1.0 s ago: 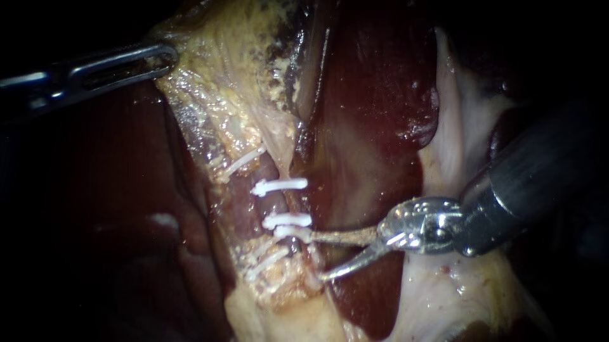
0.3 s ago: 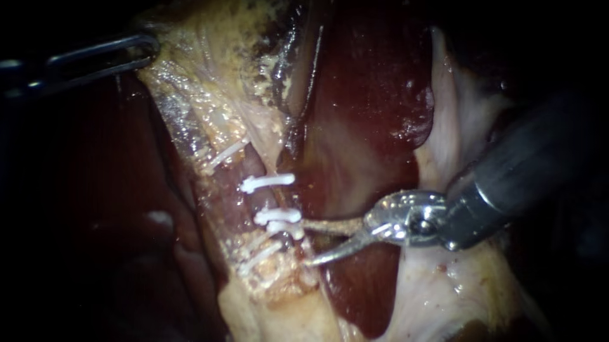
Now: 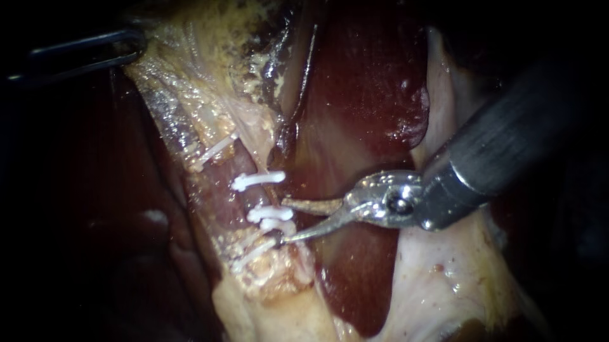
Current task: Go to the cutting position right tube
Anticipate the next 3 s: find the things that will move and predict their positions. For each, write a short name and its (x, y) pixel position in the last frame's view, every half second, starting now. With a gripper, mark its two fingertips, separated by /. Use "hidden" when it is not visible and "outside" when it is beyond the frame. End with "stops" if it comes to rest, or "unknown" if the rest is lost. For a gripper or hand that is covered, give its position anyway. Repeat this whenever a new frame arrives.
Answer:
yellowish gallbladder with clipped tubes: (223, 93) (223, 94) (226, 98) (230, 103) stops
left gripper: (145, 41)/(143, 48) (145, 44)/(143, 50) (148, 51)/(147, 58) (158, 59)/(156, 66) (162, 62)/(160, 68) stops
right gripper: (283, 201)/(282, 241) (281, 185)/(285, 218) (273, 192)/(265, 221) (272, 202)/(267, 234) (253, 207)/(257, 240) (245, 207)/(249, 240) (242, 206)/(245, 238)

